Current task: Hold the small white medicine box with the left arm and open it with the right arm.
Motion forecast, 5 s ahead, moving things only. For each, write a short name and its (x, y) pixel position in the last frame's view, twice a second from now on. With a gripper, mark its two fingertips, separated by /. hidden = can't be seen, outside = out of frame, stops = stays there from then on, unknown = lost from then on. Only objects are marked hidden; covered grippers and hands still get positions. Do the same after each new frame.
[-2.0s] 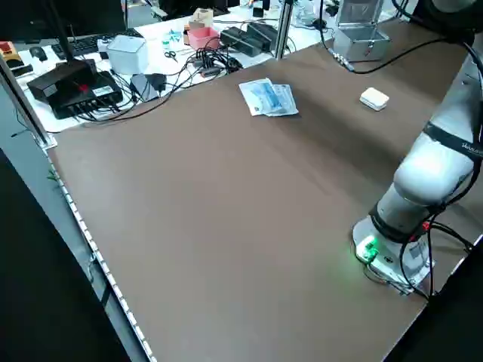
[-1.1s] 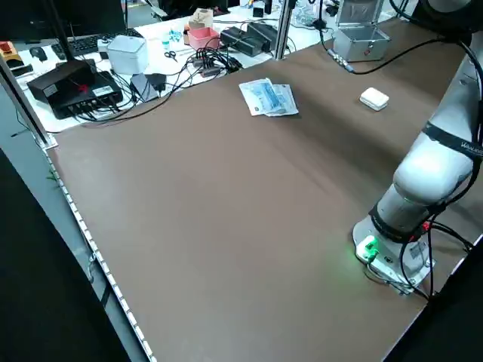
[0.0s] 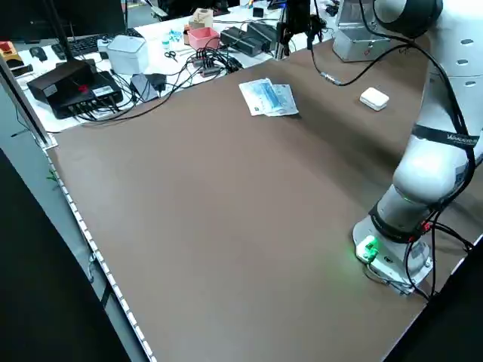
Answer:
left gripper: (287, 55)/(312, 49) (305, 51)/(330, 43) (312, 50)/(337, 43) (314, 51)/(339, 46) (321, 52)/(340, 54) (332, 58)/(341, 67) (342, 67)/(343, 80) (351, 76)/(347, 89) (357, 82)/(350, 94) (362, 86)/(354, 98) (367, 90)/(358, 102)
right gripper: outside outside outside outside outside outside outside (385, 48)/(400, 53) (384, 54)/(400, 60) (384, 63)/(399, 68) (383, 72)/(398, 77)

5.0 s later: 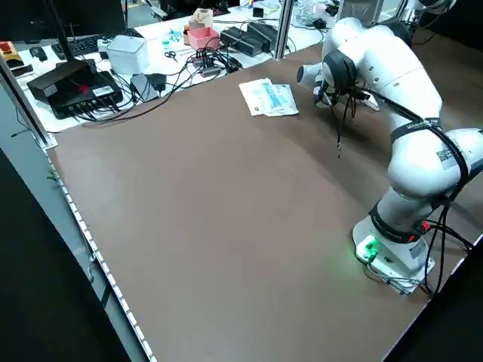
right gripper: (383, 72)/(398, 77) (382, 82)/(395, 86) (381, 89)/(392, 93) (381, 93)/(388, 97) (380, 96)/(386, 99) stops

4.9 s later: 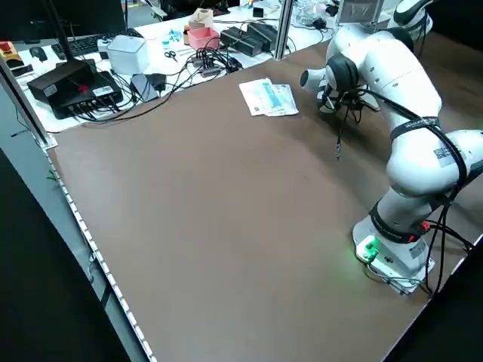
left gripper: (371, 94)/(365, 103) (371, 94)/(365, 103) (363, 90)/(356, 100) (344, 81)/(335, 94) (330, 71)/(321, 85) (321, 60)/(313, 75) (310, 52)/(307, 64) (296, 47)/(305, 51) (282, 41)/(302, 37) (272, 38)/(297, 32) (264, 37)/(291, 32)
right gripper: (378, 98)/(383, 100) (378, 98)/(383, 100) (378, 97)/(383, 100) (377, 96)/(382, 98) (374, 98)/(378, 100) (370, 104)/(374, 105) (370, 99)/(374, 100) (377, 78)/(382, 80) (385, 58)/(390, 59) outside outside

